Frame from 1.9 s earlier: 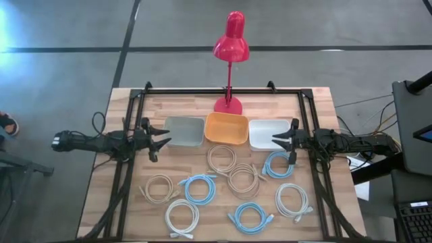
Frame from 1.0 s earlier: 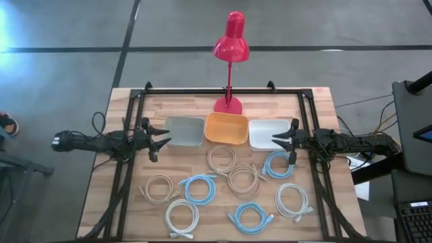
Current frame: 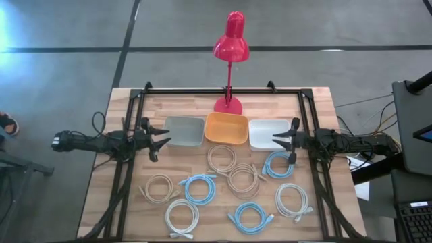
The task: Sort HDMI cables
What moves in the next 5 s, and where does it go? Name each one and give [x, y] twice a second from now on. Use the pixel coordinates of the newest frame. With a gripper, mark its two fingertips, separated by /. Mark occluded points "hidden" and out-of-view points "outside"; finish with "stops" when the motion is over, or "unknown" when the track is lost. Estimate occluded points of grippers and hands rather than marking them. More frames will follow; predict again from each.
beige coiled cable: [159, 189] [159, 189] [159, 189] [159, 189] [159, 189] [160, 188] [167, 183] [179, 165] [182, 131] [188, 127] [187, 125]
robot's left gripper: [170, 132]/[172, 139] [170, 131]/[172, 139] [167, 133]/[168, 141] [170, 152]/[170, 159] [165, 168]/[164, 175] [164, 172]/[163, 179] [167, 175]/[167, 176] [179, 150]/[180, 151] [173, 115]/[173, 116] [178, 114]/[179, 116] [174, 109]/[177, 113]
robot's right gripper: [272, 140]/[273, 137] [279, 130]/[279, 127] [273, 131]/[273, 127] [247, 139]/[248, 132] [232, 144]/[233, 138] stops

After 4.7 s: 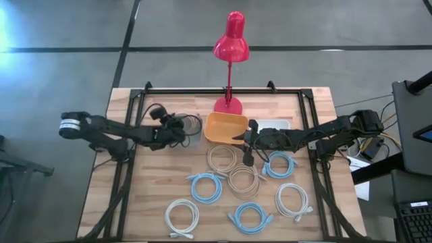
beige coiled cable: [188, 127] [186, 124] [184, 123] [182, 122] stops
robot's left gripper: [174, 112]/[176, 115] [174, 108]/[179, 112] [175, 109]/[180, 115] [177, 106]/[182, 112] [193, 119]/[197, 127] [201, 139]/[202, 147] [200, 143]/[201, 151] [198, 145]/[199, 153] [204, 166]/[201, 174] [208, 169]/[205, 178] [208, 165]/[205, 173]
robot's right gripper: [231, 144]/[232, 139] [231, 144]/[232, 138] [231, 145]/[232, 138] [231, 145]/[232, 139] [231, 154]/[232, 148] [226, 175]/[225, 169] [223, 175]/[223, 168] [222, 176]/[222, 173] [222, 176]/[222, 174] [220, 178]/[220, 176] [219, 179]/[218, 176]

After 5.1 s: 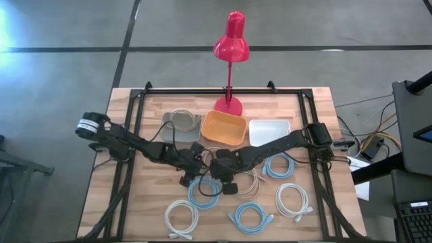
beige coiled cable: [215, 161] [214, 162] [213, 163] [210, 163] [201, 154] [193, 144] [186, 133] [184, 127] stops
robot's left gripper: [208, 165]/[205, 173] [204, 161]/[200, 168] [207, 163]/[204, 168] [205, 167]/[205, 169] [202, 166]/[202, 168] [189, 151]/[189, 153] [180, 134]/[180, 136] [176, 129]/[176, 131] [176, 124]/[177, 127] [175, 118]/[177, 126] [176, 112]/[177, 120]
robot's right gripper: [219, 178]/[218, 176] [219, 178]/[218, 176] [218, 179]/[217, 176] [217, 179]/[216, 173] [222, 171]/[221, 164] [232, 157]/[232, 151] stops

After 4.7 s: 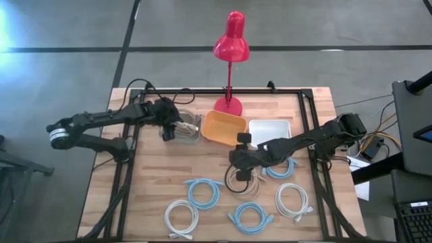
beige coiled cable: [243, 181] [243, 181] [243, 181] [243, 181] [243, 181] [242, 179] [239, 171] [234, 162] [230, 156] stops
robot's left gripper: [174, 116]/[176, 124] [173, 108]/[175, 115] [177, 104]/[180, 112] [190, 115]/[191, 123] [192, 122]/[192, 131] [191, 125]/[192, 134] [198, 136]/[198, 143] [210, 147]/[210, 153] [218, 150]/[218, 155] stops
robot's right gripper: [231, 158]/[231, 153] [230, 158]/[230, 153] [230, 158]/[230, 153] [233, 173]/[232, 166] [237, 176]/[236, 168] [238, 174]/[236, 168] [236, 170]/[236, 170] [230, 149]/[230, 149] [226, 147]/[226, 147] stops

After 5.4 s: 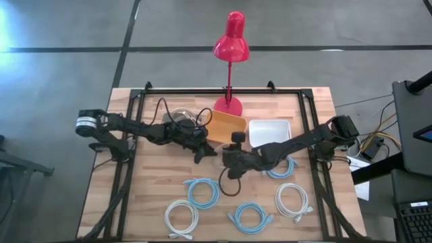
beige coiled cable: [228, 156] [224, 154] [200, 135] [187, 128] [185, 130] [182, 128] stops
robot's left gripper: [217, 152]/[217, 153] [214, 149]/[214, 150] [189, 133]/[190, 134] [177, 123]/[177, 124] [175, 125]/[176, 126] [173, 126]/[174, 128] [166, 122]/[169, 126] [162, 114]/[167, 119] [175, 119]/[176, 124] [181, 125]/[182, 131] [186, 134]/[185, 140]
robot's right gripper: [223, 153]/[223, 149] [226, 156]/[227, 150] [227, 155]/[228, 150] [227, 154]/[228, 150] [227, 154]/[228, 150] [228, 153]/[228, 150] [227, 154]/[228, 149] [228, 158]/[230, 150] [232, 168]/[233, 160] [254, 163]/[257, 157] [268, 171]/[272, 166]

